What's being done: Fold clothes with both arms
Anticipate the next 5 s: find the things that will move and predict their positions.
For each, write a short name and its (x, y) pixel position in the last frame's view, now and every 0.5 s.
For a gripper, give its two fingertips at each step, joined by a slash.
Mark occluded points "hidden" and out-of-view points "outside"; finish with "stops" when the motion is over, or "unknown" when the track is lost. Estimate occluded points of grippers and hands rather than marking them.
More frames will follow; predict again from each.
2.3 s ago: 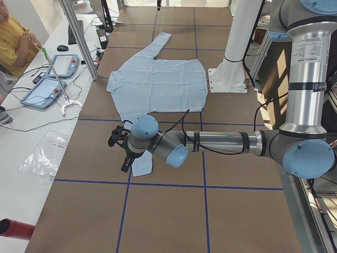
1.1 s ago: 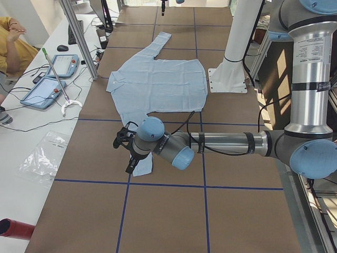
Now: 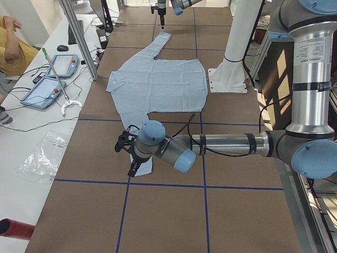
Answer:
robot's left gripper: (132, 172)/(140, 155) (132, 173)/(141, 156) (132, 173)/(141, 156) (132, 172)/(140, 155) (132, 172)/(140, 155) (132, 171)/(140, 154) (133, 171)/(141, 154) (133, 172)/(141, 155) (133, 171)/(142, 154) (135, 168)/(143, 151) (133, 164)/(140, 148)
robot's right gripper: (163, 29)/(162, 25) (163, 32)/(162, 28) (163, 33)/(162, 30) (162, 33)/(162, 32) (160, 32)/(160, 32) (160, 33)/(160, 33) (156, 47)/(156, 47) (140, 61)/(140, 61) (133, 71)/(133, 71) (135, 79)/(135, 79) (134, 81)/(138, 78)

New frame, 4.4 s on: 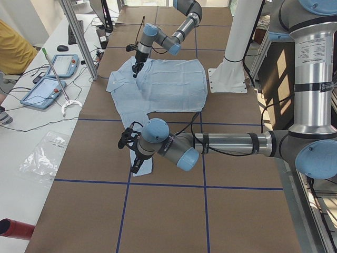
robot's left gripper: (135, 168)/(143, 151) (134, 165)/(141, 149) (121, 162)/(128, 145) (126, 169)/(131, 153) (143, 178)/(145, 162) (150, 175)/(151, 159) (151, 174)/(152, 159) (150, 175)/(151, 162) (150, 171)/(151, 167) (148, 161)/(148, 161) (131, 129)/(131, 129)
robot's right gripper: (135, 78)/(135, 78) (134, 80)/(138, 79) (133, 78)/(139, 75) (138, 68)/(143, 66) (140, 67)/(145, 65) (141, 65)/(146, 63) (142, 64)/(147, 63) (142, 63)/(147, 62) (142, 63)/(148, 62) (142, 63)/(148, 62) (142, 60)/(147, 59)

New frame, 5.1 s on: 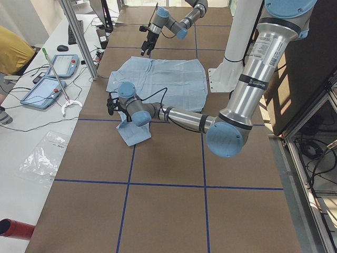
robot's left gripper: (129, 117)/(129, 117) (139, 79)/(139, 79) (148, 62)/(148, 62) (152, 60)/(152, 59) (155, 62)/(152, 53) (159, 71)/(157, 59) (157, 81)/(156, 69) (156, 84)/(156, 72) (157, 84)/(156, 72) (157, 84)/(156, 73) (158, 86)/(157, 75)
robot's right gripper: (142, 56)/(147, 56) (141, 44)/(146, 44) (142, 42)/(147, 41) (143, 42)/(147, 41) (146, 45)/(151, 43) (163, 56)/(167, 53) (183, 61)/(187, 57) (192, 63)/(196, 58) (194, 63)/(197, 58) (195, 62)/(196, 61) (197, 58)/(197, 58)

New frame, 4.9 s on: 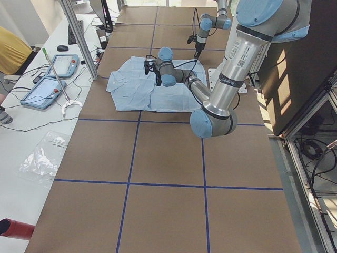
light blue shirt: (156, 85) (157, 84) (157, 83) (157, 83) (157, 83) (157, 83) (156, 83) (153, 82) (150, 81) (147, 81) (144, 81)
robot's left gripper: (157, 85)/(156, 73) (165, 94)/(164, 82) (188, 101)/(183, 90) (202, 104)/(196, 95) (206, 108)/(200, 100) (204, 107)/(202, 105) (204, 104)/(204, 104) (196, 91)/(196, 91) (174, 83)/(174, 83) (155, 86)/(155, 86) (140, 92)/(140, 92)
robot's right gripper: (196, 60)/(196, 60) (199, 56)/(199, 56) (199, 56)/(199, 56) (199, 56)/(199, 56) (199, 56)/(199, 56) (199, 56)/(199, 56) (199, 55)/(199, 55) (191, 49)/(191, 49) (179, 42)/(179, 42) (164, 42)/(164, 42) (152, 45)/(152, 45)

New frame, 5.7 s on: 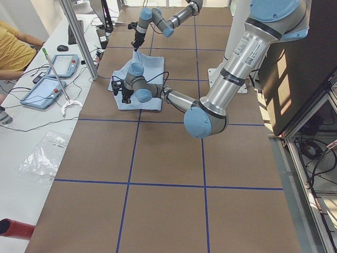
robot's left gripper: (124, 102)/(124, 102) (120, 103)/(120, 103) (119, 104)/(119, 104) (119, 106)/(118, 104) (116, 108)/(115, 98) (119, 107)/(118, 97) (121, 104)/(121, 93) stops
robot's right gripper: (136, 51)/(136, 51) (133, 53)/(133, 53) (133, 54)/(133, 54) (133, 55)/(134, 55) (133, 56)/(138, 54) (146, 53)/(152, 50) (156, 53)/(161, 50) (160, 58)/(165, 54) (161, 60)/(165, 57) (162, 59)/(162, 58) (163, 54)/(163, 54)

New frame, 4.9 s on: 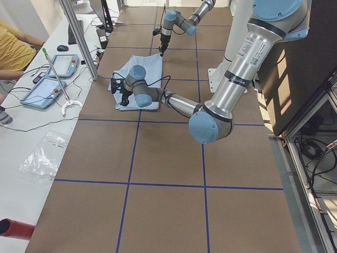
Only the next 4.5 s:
light blue shirt: (138, 83) (151, 76) (163, 71) (174, 70) (181, 69) (181, 69) (181, 69) (181, 69) (180, 69) (176, 71)
robot's left gripper: (122, 104)/(121, 93) (125, 100)/(124, 89) (137, 95)/(136, 83) (150, 91)/(147, 79) (166, 90)/(162, 80) (177, 91)/(172, 82) (181, 93)/(176, 84) (180, 95)/(175, 87) (175, 93)/(174, 91) (158, 89)/(158, 88)
robot's right gripper: (162, 56)/(162, 56) (175, 49)/(175, 49) (201, 47)/(201, 47) (215, 44)/(216, 43) (201, 42)/(206, 39) (177, 38)/(185, 36) (172, 39)/(179, 38) stops

